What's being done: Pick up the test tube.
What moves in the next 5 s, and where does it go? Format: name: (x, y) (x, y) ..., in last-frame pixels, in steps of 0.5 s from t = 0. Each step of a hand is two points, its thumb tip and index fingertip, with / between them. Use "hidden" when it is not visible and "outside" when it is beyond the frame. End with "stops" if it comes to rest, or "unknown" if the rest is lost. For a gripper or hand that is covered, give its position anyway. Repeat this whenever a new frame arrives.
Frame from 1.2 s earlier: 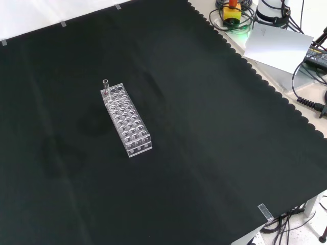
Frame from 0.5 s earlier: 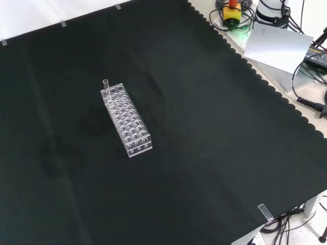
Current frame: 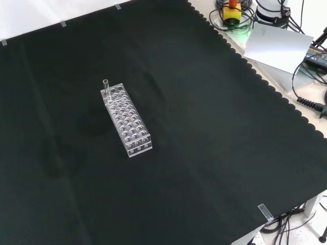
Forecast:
clear glass test tube: (108, 93) (108, 93) (108, 93) (108, 93) (108, 93) (108, 93) (108, 93) (111, 95) (112, 96) (114, 96) (115, 97)
clear acrylic test tube rack: (126, 120) (126, 120) (126, 120) (126, 120) (126, 120) (126, 120) (127, 121) (129, 124) (130, 124) stops
five-fingered robot hand: outside (136, 11)/(97, 5) (133, 22)/(94, 18) (127, 41)/(89, 39) (123, 59)/(85, 59) (122, 69)/(88, 72) (125, 79)/(95, 83) (129, 87)/(101, 92) (126, 88)/(102, 91) (122, 90)/(103, 90) (119, 91)/(104, 89)

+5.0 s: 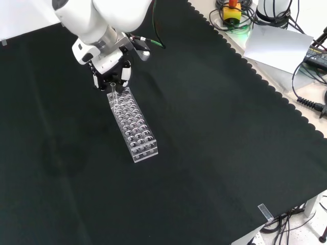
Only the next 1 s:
clear glass test tube: (115, 97) (111, 92) (108, 83)
five-fingered robot hand: (119, 91)/(104, 89) (113, 87)/(99, 82) (111, 78)/(96, 72)

